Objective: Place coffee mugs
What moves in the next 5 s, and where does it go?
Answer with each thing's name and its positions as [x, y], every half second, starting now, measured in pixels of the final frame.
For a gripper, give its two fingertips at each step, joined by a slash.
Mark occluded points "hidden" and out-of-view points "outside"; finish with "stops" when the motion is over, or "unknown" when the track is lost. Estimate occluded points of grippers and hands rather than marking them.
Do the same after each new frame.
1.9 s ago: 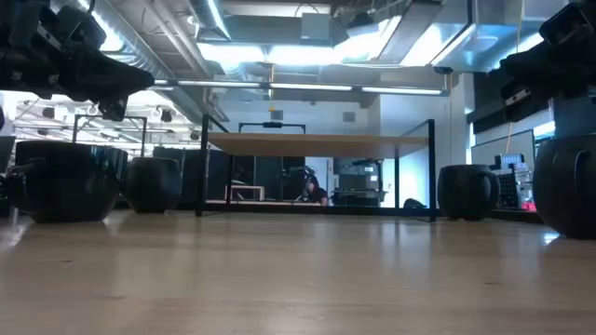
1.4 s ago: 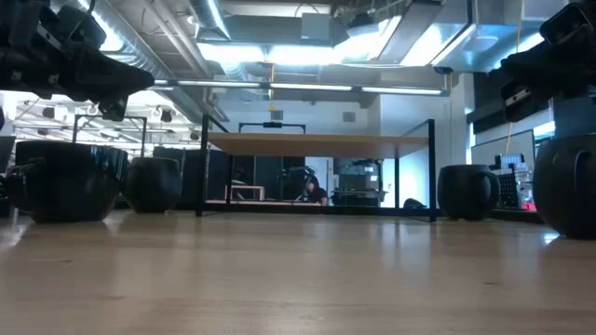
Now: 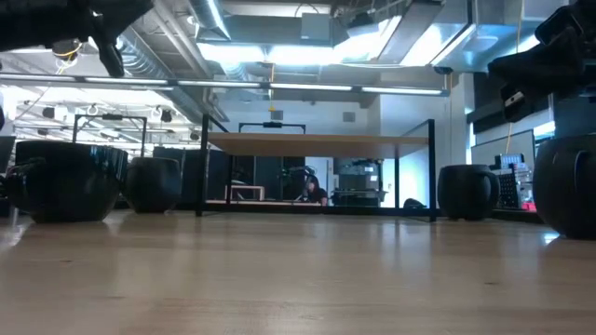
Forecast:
glossy black marbled mug: [66, 181] [66, 181] [66, 181] [66, 181] [66, 181] [66, 181] [66, 181] [63, 181] [56, 181] [124, 71] [215, 42]
robot's left gripper: [153, 3]/outside [172, 56]/[172, 53] [171, 77]/[172, 75] [142, 120]/[156, 105] [87, 140]/[104, 129] [32, 114]/[20, 93] [37, 142]/outside [34, 176]/outside [17, 178]/[13, 177] [110, 46]/[107, 44] [217, 22]/[216, 21]
robot's right gripper: [492, 66]/[490, 67] [489, 67]/[488, 69] [486, 68]/[485, 70] [485, 69]/[484, 71] [485, 70]/[484, 71] [485, 70]/[484, 71] [485, 70]/[484, 72] [481, 72]/[480, 74] [481, 72]/[480, 74] [478, 74]/[477, 75] [475, 75]/[474, 76]

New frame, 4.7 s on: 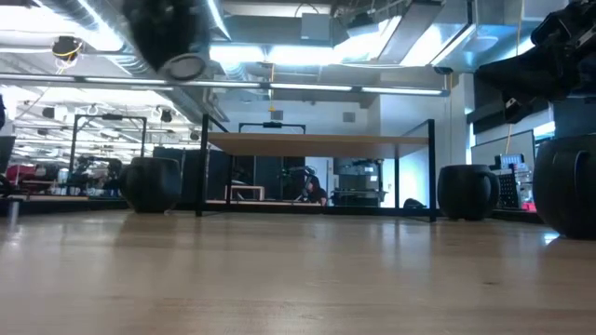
glossy black marbled mug: [169, 35] [246, 47] [258, 103] [258, 109] [259, 114] [260, 117] [262, 118] [264, 118] [263, 118] [259, 119] [258, 119]
robot's left gripper: [162, 16]/[161, 15] [240, 38]/[239, 38] [244, 100]/[242, 100] [239, 116]/[237, 116] [244, 115]/[240, 114] [246, 115]/[240, 115] [245, 103]/[240, 104] [289, 69]/[290, 69] [291, 99]/[294, 102] [278, 103]/[280, 107] [279, 98]/[281, 102]

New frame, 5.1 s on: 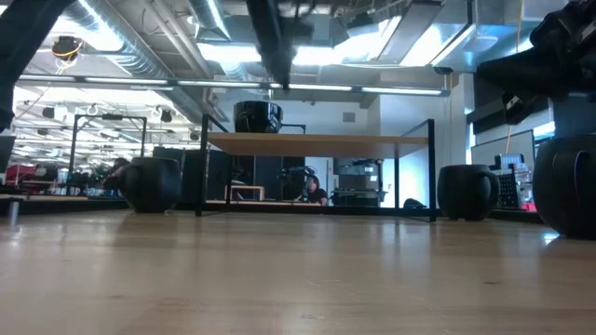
matte black rounded mug: [583, 187] [583, 187] [583, 187] [583, 187] [582, 187] [581, 187] [580, 187] [544, 182] [476, 171] [438, 179] [433, 183]
robot's left gripper: [287, 87]/[289, 90] [338, 18]/[340, 10] outside outside outside [242, 2]/outside stops
robot's right gripper: [479, 66]/[478, 68] [485, 16]/[483, 19] [455, 6]/[454, 9] [460, 13]/[460, 15] [536, 54]/[542, 67] [556, 114]/[579, 123] [543, 154]/[559, 157] [521, 145]/[522, 145] [467, 119]/[467, 119] [427, 146]/[427, 146] [428, 147]/[429, 154]

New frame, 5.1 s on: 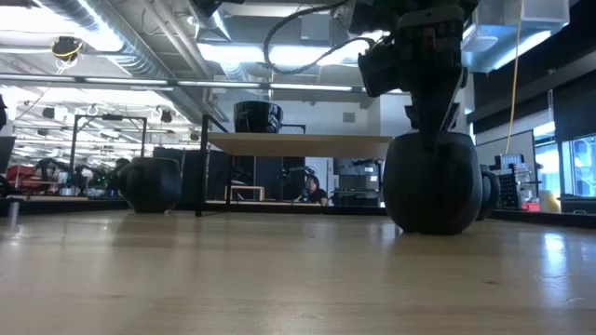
robot's left gripper: [245, 1]/outside [275, 5]/outside [350, 52]/[361, 34] [401, 90]/[418, 76] [405, 137]/[423, 129] [407, 164]/[421, 160] [413, 162]/[418, 161] [384, 88]/[393, 79] [296, 2]/outside [204, 18]/[200, 3] [179, 38]/[173, 24]
robot's right gripper: [428, 141]/[429, 151] [441, 15]/[436, 36] [491, 19]/[483, 38] [484, 11]/[479, 27] [488, 20]/[484, 35] [487, 21]/[483, 36] [491, 21]/[486, 37] [473, 46]/[468, 64] [418, 87]/[423, 107] [426, 146]/[434, 155] [422, 163]/[426, 167]

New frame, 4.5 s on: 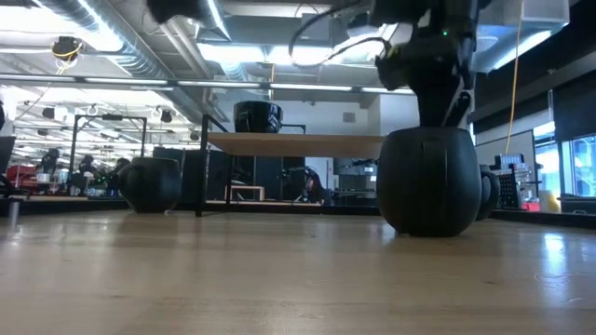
matte black rounded mug: [429, 181] [426, 176] [412, 146] [358, 48] [328, 59] [323, 91] [319, 111] [319, 113] [316, 114] [313, 115] [309, 116]
robot's left gripper: [204, 18]/[200, 3] [179, 38]/[173, 24] [181, 39]/[174, 28] [180, 35]/[173, 23] [178, 25]/[174, 13] [180, 29]/[177, 18] stops
robot's right gripper: [426, 146]/[434, 155] [422, 163]/[426, 167] [415, 159]/[415, 159] [351, 55]/[351, 55] [332, 68]/[332, 68] [329, 107]/[329, 107] [326, 113]/[326, 113] [325, 113]/[325, 113] [320, 110]/[321, 110] [315, 115]/[318, 115] [309, 112]/[312, 112]

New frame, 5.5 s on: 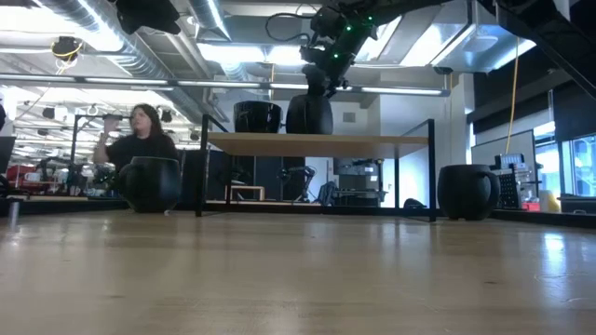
robot's left gripper: [180, 31]/[179, 20] [180, 31]/[179, 20] [178, 33]/[177, 22] [178, 33]/[176, 22] [178, 33]/[176, 22] [181, 40]/[178, 29] [202, 43]/[198, 29] [216, 40]/[212, 18] outside [161, 12]/outside [159, 14]/outside
robot's right gripper: [305, 109]/[312, 109] [323, 76]/[327, 80] [336, 114]/[338, 117] [332, 118]/[335, 119] [335, 103]/[339, 104] [333, 17]/[332, 26] outside/[408, 12] outside outside/[586, 3] outside outside

